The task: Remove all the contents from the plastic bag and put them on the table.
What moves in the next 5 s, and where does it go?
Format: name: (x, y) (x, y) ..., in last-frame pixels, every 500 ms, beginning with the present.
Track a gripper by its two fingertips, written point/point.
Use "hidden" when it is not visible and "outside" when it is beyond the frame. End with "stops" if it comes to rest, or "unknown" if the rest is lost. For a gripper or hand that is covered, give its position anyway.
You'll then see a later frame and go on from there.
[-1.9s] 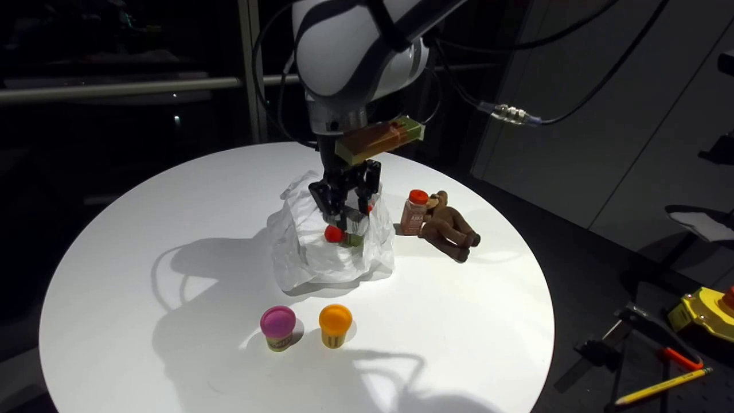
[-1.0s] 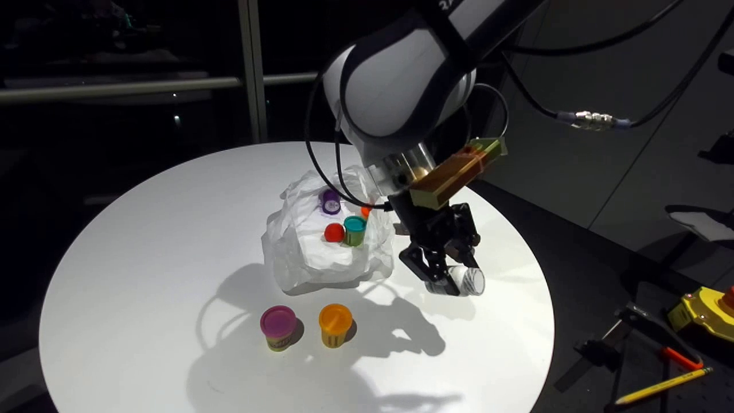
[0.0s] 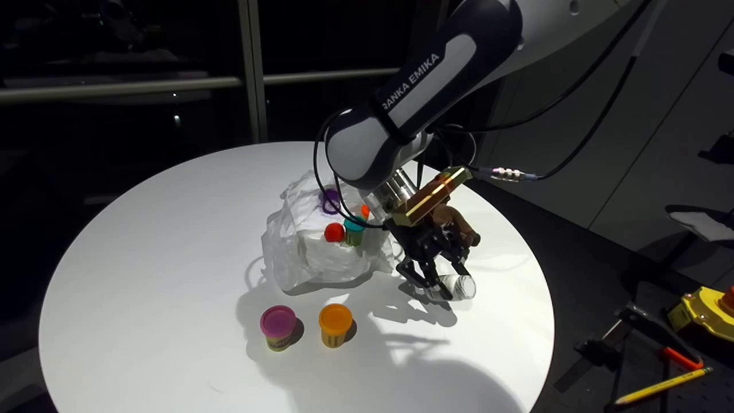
white pill bottle: (452, 287) (439, 268) (462, 263) (455, 272) (448, 281) (440, 285) (436, 282) stops
gripper: (467, 279)/(451, 297) (451, 260)/(435, 276) (477, 252)/(464, 269) (472, 272)/(460, 290) (469, 277)/(457, 295) (460, 271)/(440, 301) (447, 255)/(425, 287) (419, 219)/(395, 250) (360, 200)/(329, 226) (331, 195)/(301, 218) (345, 209)/(321, 234)

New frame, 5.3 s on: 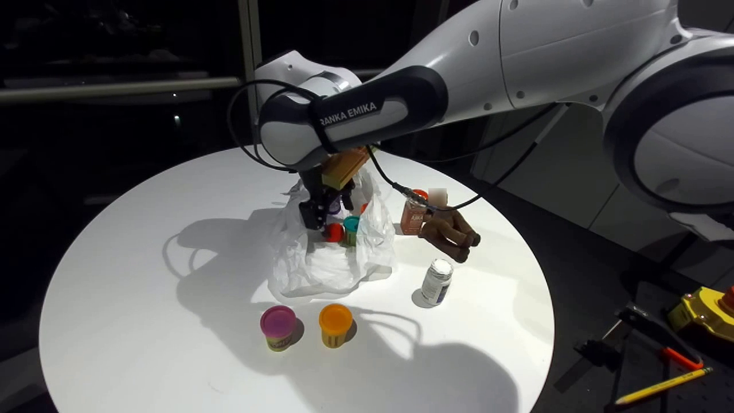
red ball: (334, 233) (334, 233) (333, 234) (326, 207) (316, 181) (322, 188) (362, 234) (410, 288) (421, 306) (392, 292) (392, 296)
gripper: (350, 209)/(329, 235) (348, 219)/(330, 243) (341, 230)/(332, 243) (335, 207)/(324, 219) (329, 176)/(312, 186) (334, 182)/(312, 192) (366, 225)/(341, 237) (425, 283)/(400, 297) (434, 303)/(413, 318) (413, 275)/(381, 292) (411, 246)/(369, 264)

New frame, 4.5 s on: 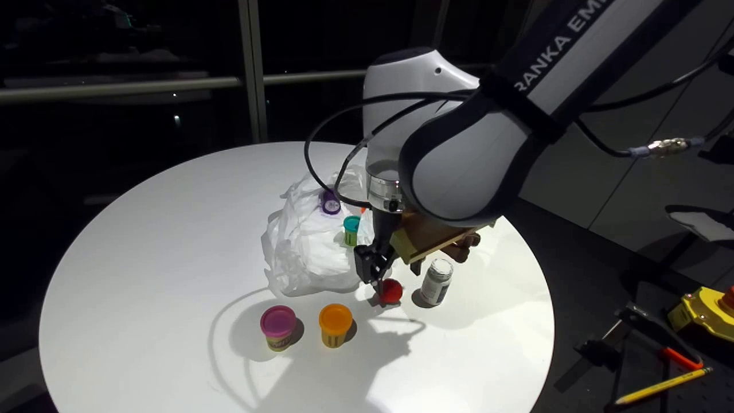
gripper: (413, 273)/(380, 291) (411, 244)/(369, 261) (391, 217)/(352, 232) (365, 211)/(326, 224) (359, 205)/(323, 213) (355, 207)/(321, 214) (355, 205)/(327, 211) (354, 200)/(321, 205) (351, 203)/(320, 207) (343, 200)/(325, 202) (345, 201)/(326, 203)

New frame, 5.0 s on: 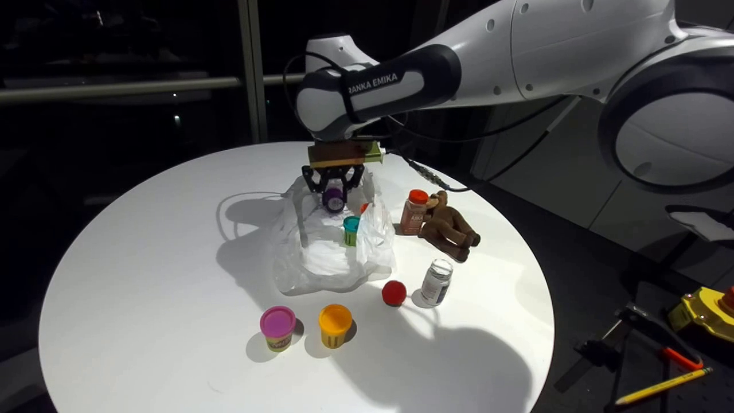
purple plastic toy: (334, 198) (304, 183) (326, 186) (353, 192) (404, 214) (444, 236) (438, 245) (423, 243) (417, 247) (416, 250) (415, 254)
gripper: (345, 201)/(326, 203) (318, 182)/(296, 186) (329, 185)/(306, 191) (366, 188)/(342, 194) (413, 197)/(389, 204) (465, 238)/(441, 245) (447, 245)/(424, 248) (437, 244)/(415, 245) (431, 252)/(401, 254) (425, 220)/(385, 225) (396, 194)/(357, 207)

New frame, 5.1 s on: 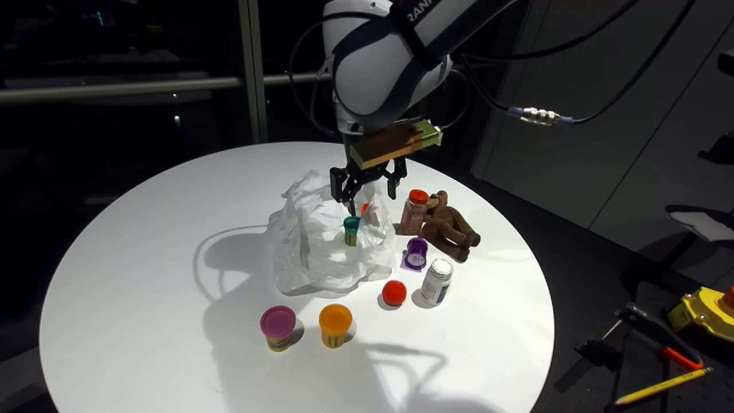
gripper: (391, 197)/(355, 212) (377, 209)/(352, 233) (363, 202)/(352, 231) (345, 192)/(344, 223) (345, 197)/(347, 227) (346, 201)/(343, 229) (356, 206)/(349, 232) (359, 210)/(350, 232) (357, 219)/(354, 228) (362, 215)/(354, 235) (364, 209)/(354, 232)

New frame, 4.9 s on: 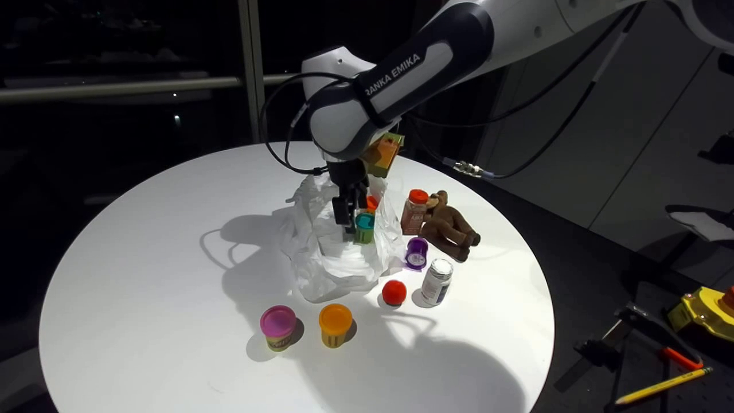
play-dough tub with teal lid: (364, 228) (364, 228) (364, 226) (364, 224) (378, 223) (397, 221) (413, 225) (415, 264) (416, 303) (401, 318) (392, 324)
gripper: (364, 209)/(353, 232) (371, 210)/(359, 234) (375, 216)/(367, 233) (375, 218)/(367, 231) (385, 209)/(377, 221) (411, 208)/(402, 222) (421, 212)/(412, 227) (423, 242)/(413, 262) (423, 288)/(409, 312) (409, 313)/(394, 336) (399, 281)/(369, 317)

